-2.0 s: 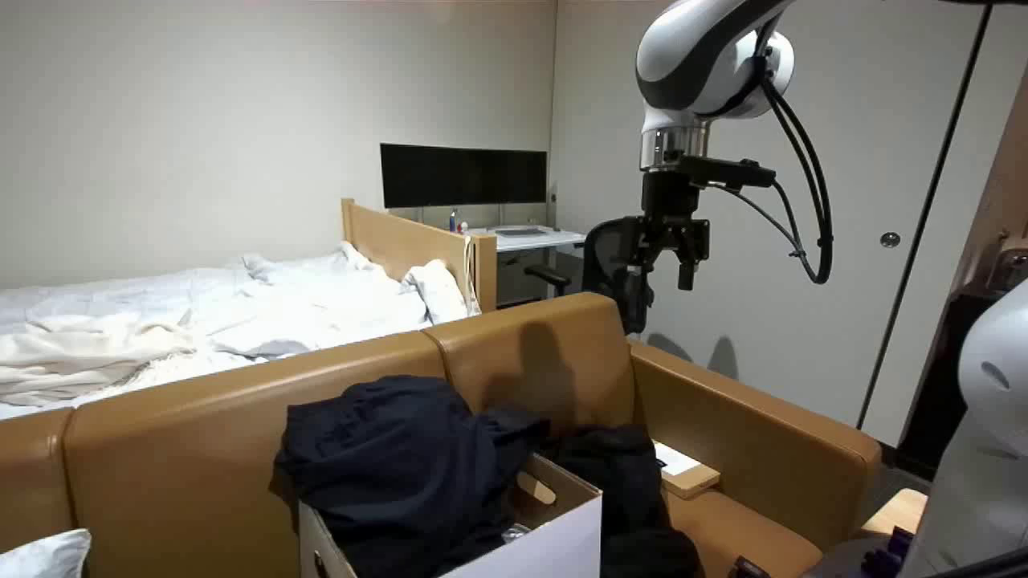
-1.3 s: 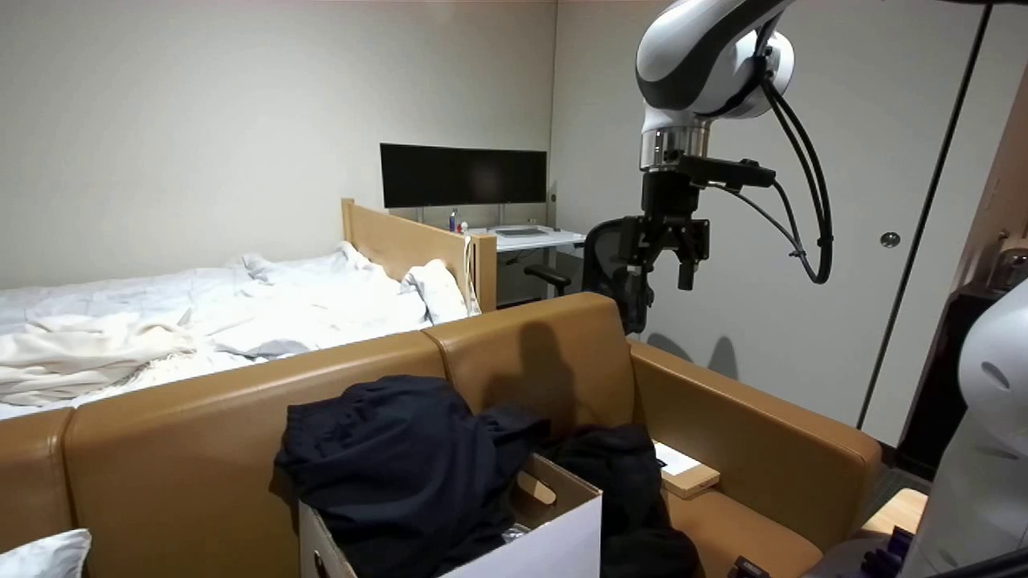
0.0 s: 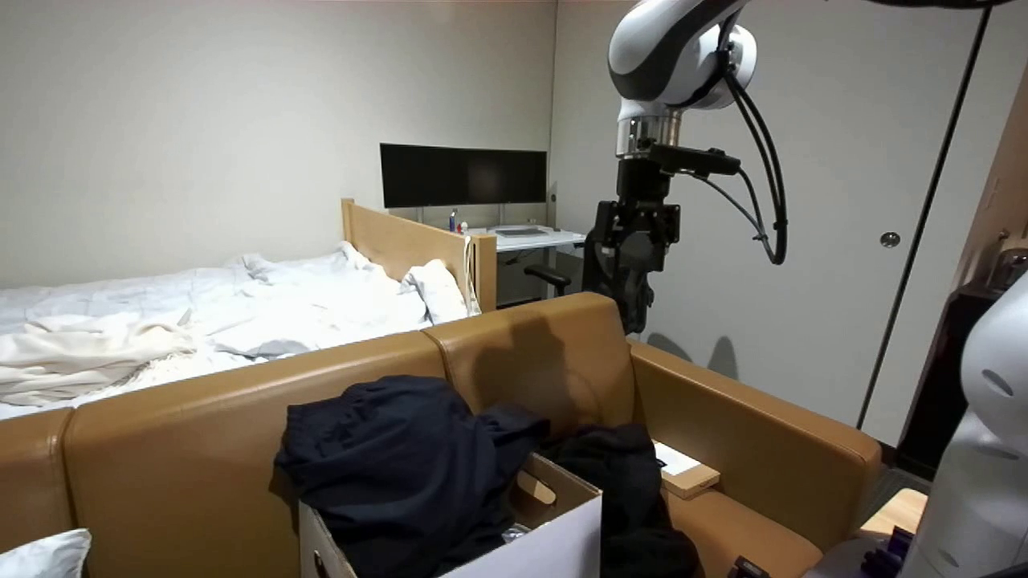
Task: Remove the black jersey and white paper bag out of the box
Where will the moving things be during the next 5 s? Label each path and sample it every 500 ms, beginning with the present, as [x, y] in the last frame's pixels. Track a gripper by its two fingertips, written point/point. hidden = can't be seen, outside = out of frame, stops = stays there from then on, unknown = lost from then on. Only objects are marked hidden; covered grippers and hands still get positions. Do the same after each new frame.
black jersey: [411, 475] [411, 475] [411, 476] [411, 477] [411, 478] [418, 475] [427, 471] [436, 463] [446, 402] [478, 349] [549, 337]
gripper: [656, 271]/[614, 274] [574, 312]/[539, 320] [549, 345]/[515, 357] [466, 351]/[438, 378] [423, 381]/[396, 408] [436, 422]/[418, 437] [461, 431]/[455, 434] [474, 390]/[472, 391] [448, 285]/[444, 285] [500, 190]/[496, 188] [595, 154]/[591, 151]

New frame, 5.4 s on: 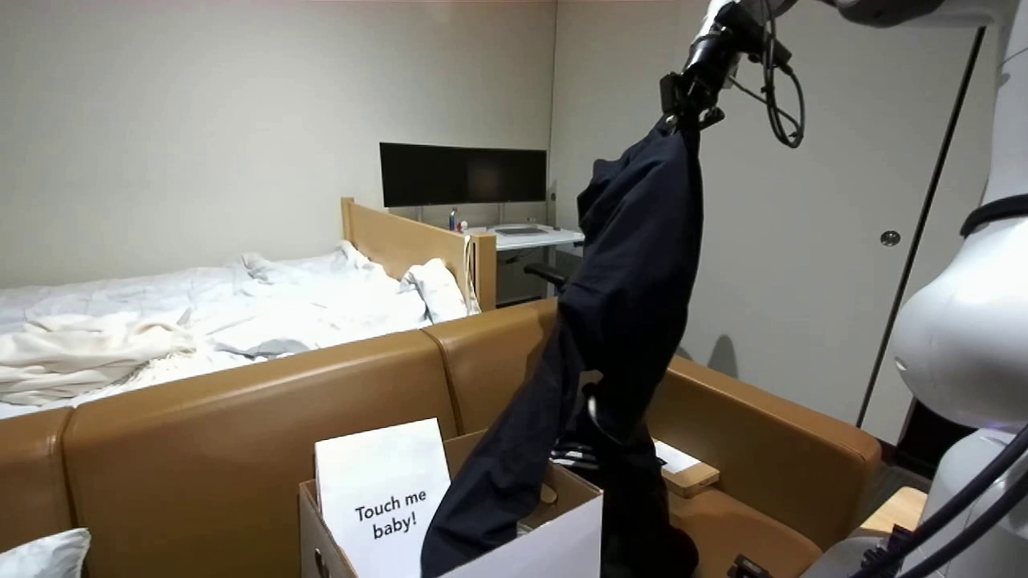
black jersey: [606, 328] [615, 345] [638, 326] [684, 271] [750, 242] [769, 259] [728, 296] [699, 336] [710, 373] [699, 399] [665, 454]
gripper: [677, 145]/[672, 142] [669, 160]/[665, 156] [678, 119]/[675, 115] [752, 40]/[748, 36] [818, 7]/[815, 2] [813, 8]/[809, 4] [762, 57]/[759, 53] [732, 164]/[727, 162] [753, 214]/[747, 212] [715, 235]/[709, 233] [666, 334]/[661, 332]

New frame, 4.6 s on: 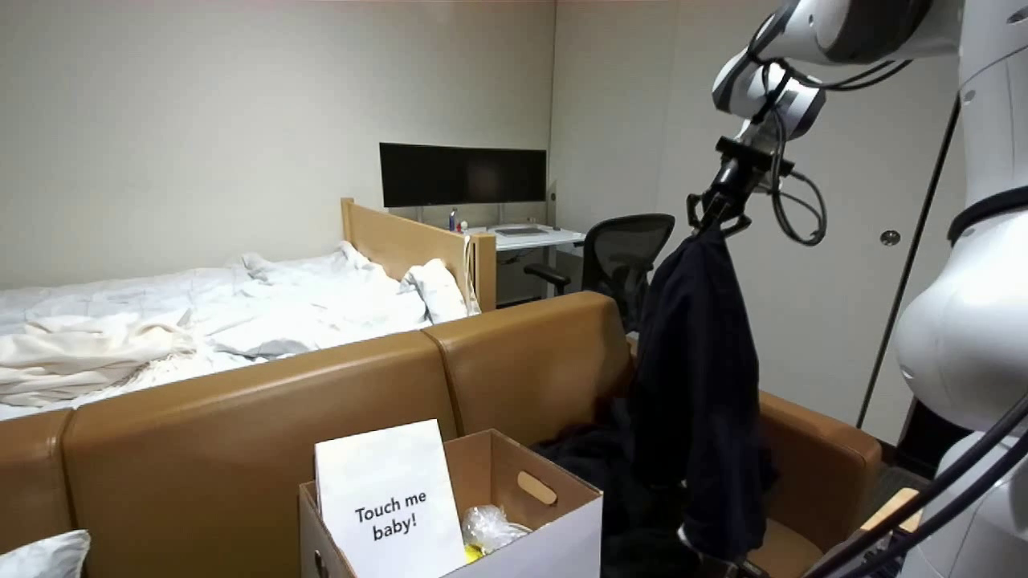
black jersey: [697, 405] [660, 464] [664, 480] stops
gripper: [698, 253]/[694, 251] [662, 358]/[658, 357] [667, 415]/[653, 413] [669, 358]/[636, 350] [708, 302]/[661, 291] [746, 228]/[695, 219] [659, 255]/[616, 246] [619, 280]/[576, 269] [584, 269]/[539, 258] [485, 319]/[430, 317] [449, 336]/[394, 328]

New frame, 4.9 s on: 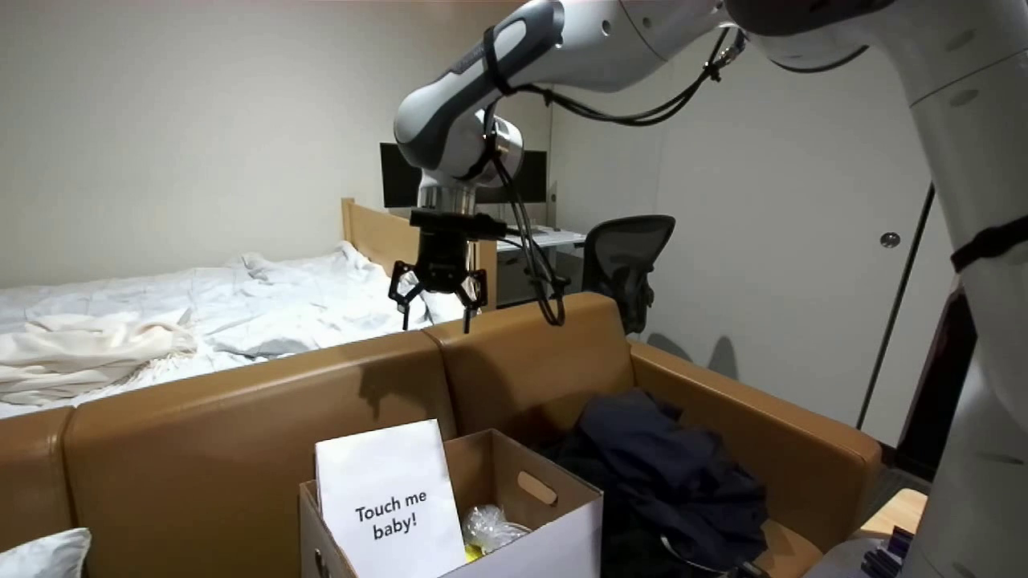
gripper: [464, 333]/[409, 330] [428, 385]/[373, 371] [425, 394]/[373, 379] [401, 408]/[366, 385] [409, 409]/[380, 385] [430, 443]/[398, 425] [444, 475]/[411, 460] [443, 456]/[411, 435] [448, 415]/[418, 392] [440, 464]/[404, 443] [419, 479]/[377, 460]

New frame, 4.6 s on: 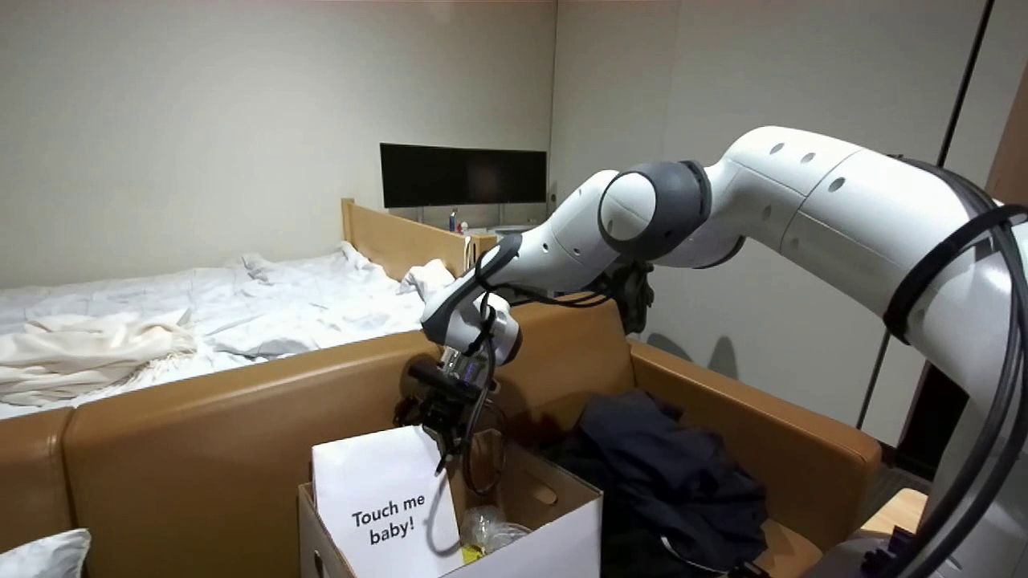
white paper bag: [387, 520] [396, 528] [404, 535] [408, 539] [405, 517] [427, 480] [451, 417] [513, 347] [570, 321] [600, 328] [624, 337]
gripper: [437, 469]/[400, 449] [418, 484]/[373, 466] [433, 503]/[396, 494] [424, 488]/[411, 485] [398, 489]/[394, 489] [421, 441]/[417, 440] [444, 362]/[440, 361] [511, 284]/[508, 283] [628, 265]/[624, 264] [670, 285]/[666, 284] [645, 285]/[639, 284]

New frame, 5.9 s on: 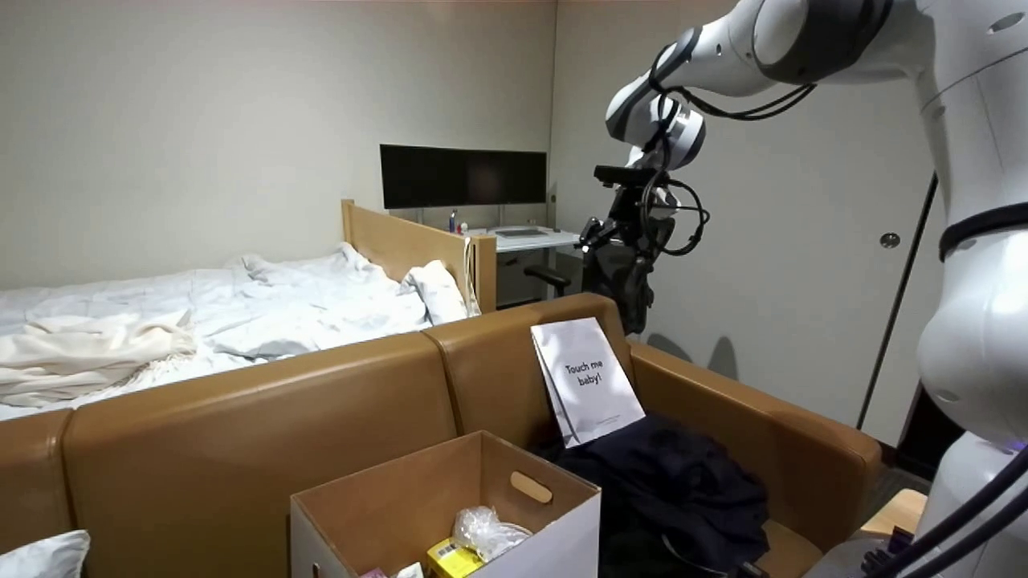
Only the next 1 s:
gripper: [629, 274]/[588, 266] [597, 320]/[545, 325] [532, 355]/[477, 362]

